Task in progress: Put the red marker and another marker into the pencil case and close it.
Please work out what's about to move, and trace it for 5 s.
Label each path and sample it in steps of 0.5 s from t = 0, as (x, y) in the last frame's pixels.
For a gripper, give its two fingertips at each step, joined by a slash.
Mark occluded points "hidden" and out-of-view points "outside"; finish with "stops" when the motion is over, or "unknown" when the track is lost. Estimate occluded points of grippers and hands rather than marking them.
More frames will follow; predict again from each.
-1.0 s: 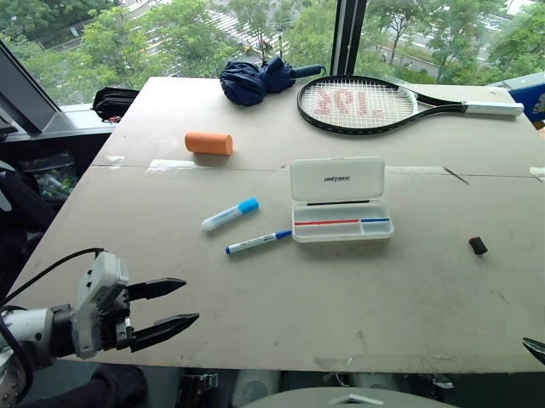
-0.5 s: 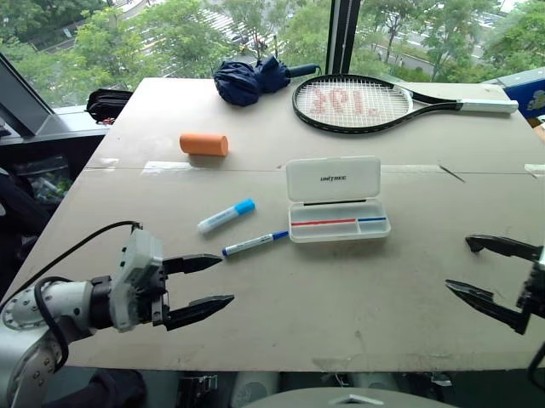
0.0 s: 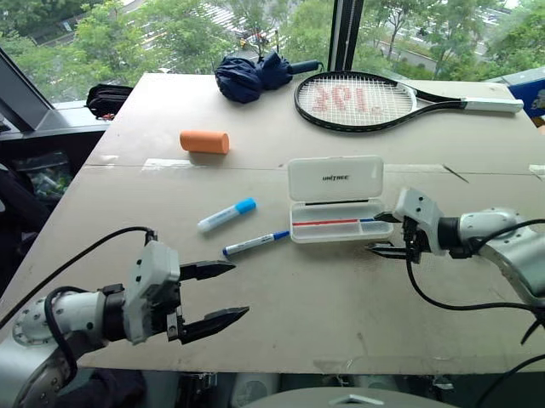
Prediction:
white plastic pencil case: (339, 200) (352, 193) (370, 212) (374, 209) (374, 209) (374, 209) (374, 209) (374, 209) (377, 210) stops
white marker with dark blue cap: (257, 243) (257, 243) (257, 243) (257, 243) (257, 242) (268, 237) (326, 222) (360, 225) (362, 221) (364, 218) (363, 217)
light blue highlighter: (228, 215) (228, 215) (228, 215) (228, 215) (228, 215) (228, 215) (228, 215) (230, 215) (238, 214) (245, 214) (306, 218)
left gripper: (236, 266)/(250, 309) (232, 271)/(249, 314) (233, 269)/(250, 313) (232, 263)/(250, 304) (239, 227)/(253, 251) (264, 233)/(268, 241) (321, 219)/(324, 228) (346, 210)/(351, 226) (303, 210)/(308, 224) (260, 210)/(266, 222) (297, 213)/(302, 227)
right gripper: (374, 217)/(365, 247) (369, 230)/(364, 238) (394, 249)/(393, 258) (399, 230)/(405, 265) (418, 243)/(409, 289) (446, 256)/(427, 302) (474, 265)/(448, 306) (485, 267)/(455, 307) (451, 257)/(424, 301) (418, 246)/(393, 295) (444, 252)/(413, 300)

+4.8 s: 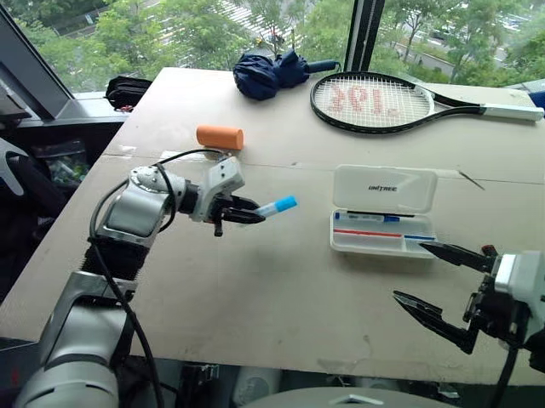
white plastic pencil case: (384, 212) (373, 208) (380, 210) (380, 210) (376, 209) (373, 208) (377, 210) (381, 211) (377, 212) (373, 223) (373, 231)
white marker with dark blue cap: (367, 218) (356, 215) (362, 217) (362, 217) (359, 217) (357, 218) (360, 216) (362, 216) (360, 215) hidden hidden
light blue highlighter: (267, 211) (363, 229) (363, 241) (363, 241) (360, 241) (357, 240) (357, 239) (357, 238) (355, 237) hidden hidden
small black and red eraser: (490, 253) (478, 245) (485, 248) (485, 248) (468, 242) (450, 235) (422, 244) (415, 251) (413, 248) hidden hidden
left gripper: (261, 207)/(266, 219) (351, 224)/(357, 238) (357, 224)/(360, 245) (305, 218)/(307, 247) (292, 241)/(295, 278) (279, 265)/(284, 309) (278, 265)/(284, 314) (275, 254)/(284, 300) (264, 251)/(273, 290) (257, 256)/(266, 294) (246, 265)/(255, 302)
right gripper: (419, 244)/(393, 292) (481, 265)/(445, 311) (482, 264)/(444, 310) (521, 249)/(476, 273) (483, 240)/(459, 257) (445, 230)/(442, 241) (420, 222)/(416, 243) (433, 195)/(430, 210) (425, 172)/(423, 175) (389, 205)/(387, 210) (426, 248)/(415, 269)

